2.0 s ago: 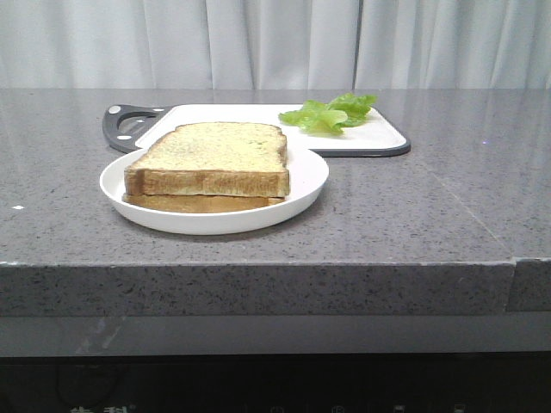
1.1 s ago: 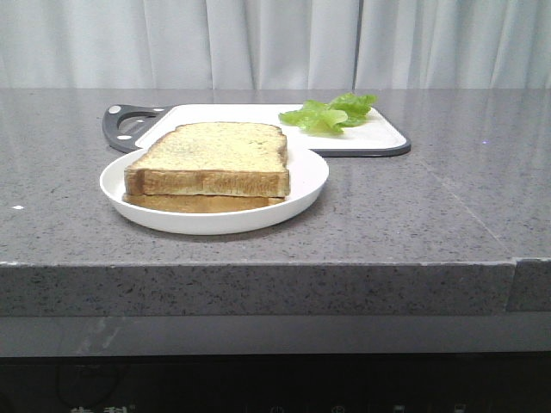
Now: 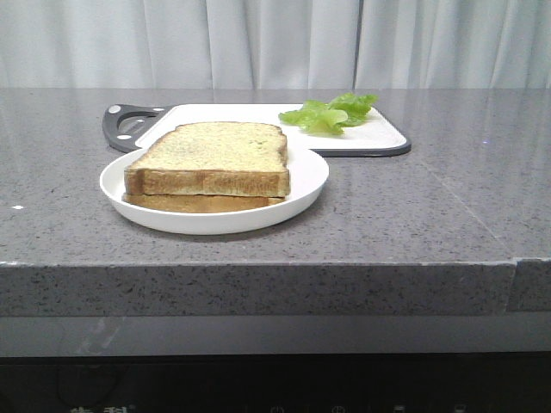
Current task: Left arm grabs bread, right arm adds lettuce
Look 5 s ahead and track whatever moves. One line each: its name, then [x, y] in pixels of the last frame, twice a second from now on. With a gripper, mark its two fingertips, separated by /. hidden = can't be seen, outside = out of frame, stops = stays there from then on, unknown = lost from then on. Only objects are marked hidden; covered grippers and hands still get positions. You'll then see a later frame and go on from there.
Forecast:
slice of bread: [211, 158] [211, 158] [211, 158] [211, 158] [211, 158] [211, 158] [213, 157] [210, 147] [144, 51] [93, 33] [84, 36]
robot's left gripper: outside outside outside outside [94, 85]/[149, 74] [143, 149]/[196, 137] [165, 161]/[200, 153] [179, 140]/[184, 139] outside outside outside
robot's right gripper: outside outside outside outside outside outside outside outside outside [519, 28]/outside [390, 45]/[422, 67]

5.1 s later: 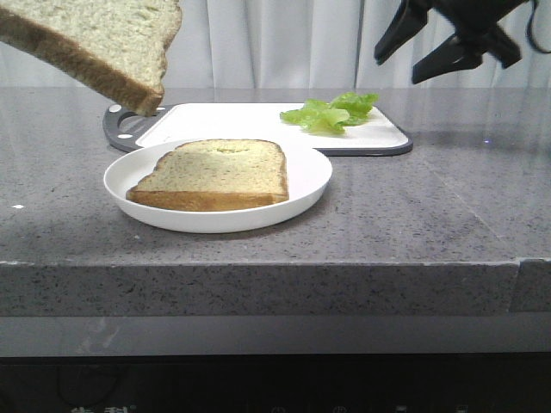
slice of bread: [84, 36] [83, 36] [82, 36] [81, 36] [82, 34] [83, 29] [84, 22] [89, 28] [129, 53] [207, 77] [212, 105]
green lettuce leaf: [329, 114] [329, 114] [313, 109] [319, 48] [285, 36] [226, 93] [218, 138] [223, 152] [222, 153] [220, 157] [221, 161]
robot's left gripper: outside outside outside outside outside outside outside outside outside [169, 19]/[171, 15] [177, 86]/[179, 83]
robot's right gripper: [378, 57]/[408, 78] [345, 91]/[369, 112] [337, 102]/[340, 105] outside [325, 0]/[329, 5] [245, 90]/[248, 94] [253, 115]/[260, 121] [290, 89]/[324, 107] outside outside/[449, 8] outside/[450, 18]

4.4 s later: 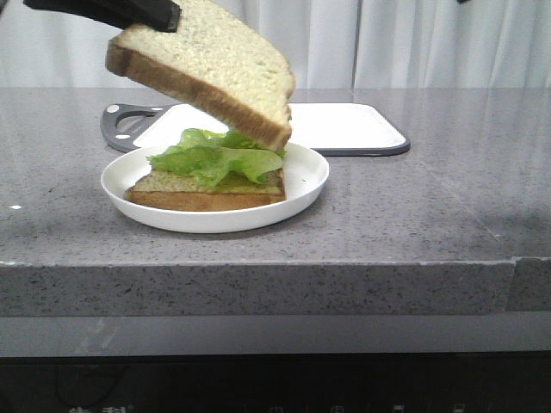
slice of bread: [206, 71] [211, 98] [216, 126] [217, 132] stops
robot's left gripper: [163, 20]/[166, 17] [180, 74]/[181, 71] [165, 103]/[175, 91] [93, 94]/[129, 67] outside outside stops
robot's right gripper: outside outside/[450, 19] outside/[449, 17] [478, 18]/[509, 31] outside outside stops

